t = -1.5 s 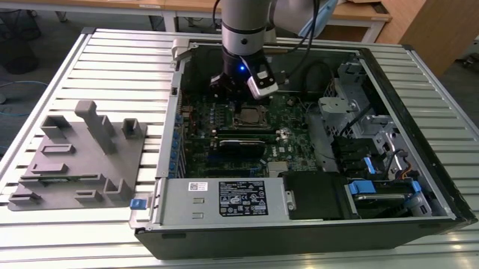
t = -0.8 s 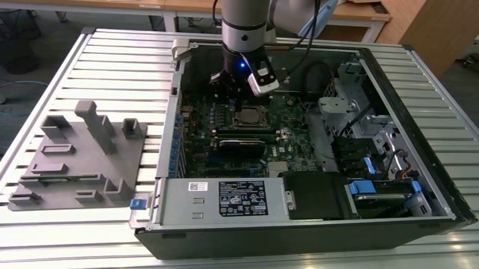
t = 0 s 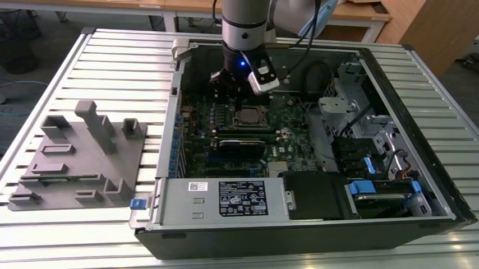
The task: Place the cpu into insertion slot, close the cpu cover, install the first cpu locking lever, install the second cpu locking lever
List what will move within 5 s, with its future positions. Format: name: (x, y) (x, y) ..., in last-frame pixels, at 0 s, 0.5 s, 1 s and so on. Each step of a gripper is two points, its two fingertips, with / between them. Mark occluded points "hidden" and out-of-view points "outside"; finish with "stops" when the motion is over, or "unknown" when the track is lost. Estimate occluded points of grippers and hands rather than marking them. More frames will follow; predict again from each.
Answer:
gripper: (239, 113)/(239, 113) (241, 114)/(241, 114) (245, 114)/(245, 114) (250, 114)/(249, 114) stops

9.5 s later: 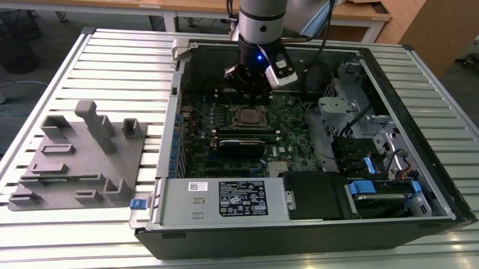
gripper: (252, 110)/(252, 110) (251, 110)/(251, 110) (246, 110)/(245, 110) (239, 110)/(239, 110) (238, 110)/(238, 110) (238, 109)/(238, 109) (238, 107)/(238, 107) (238, 107)/(238, 107) (238, 107)/(238, 107) (237, 107)/(237, 107) (232, 107)/(232, 107)

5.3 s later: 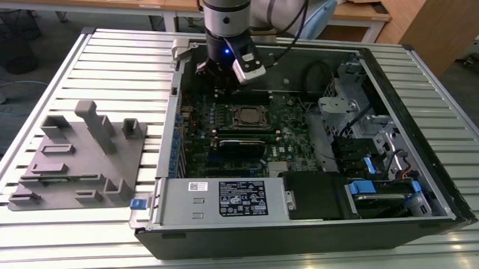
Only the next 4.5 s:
gripper: (229, 107)/(229, 107) (226, 107)/(226, 107) (225, 107)/(225, 107) (225, 107)/(225, 107) (225, 106)/(225, 106) (226, 105)/(225, 105) (225, 105)/(225, 105) (221, 105)/(220, 105) (220, 103)/(219, 103) (219, 101)/(219, 101)

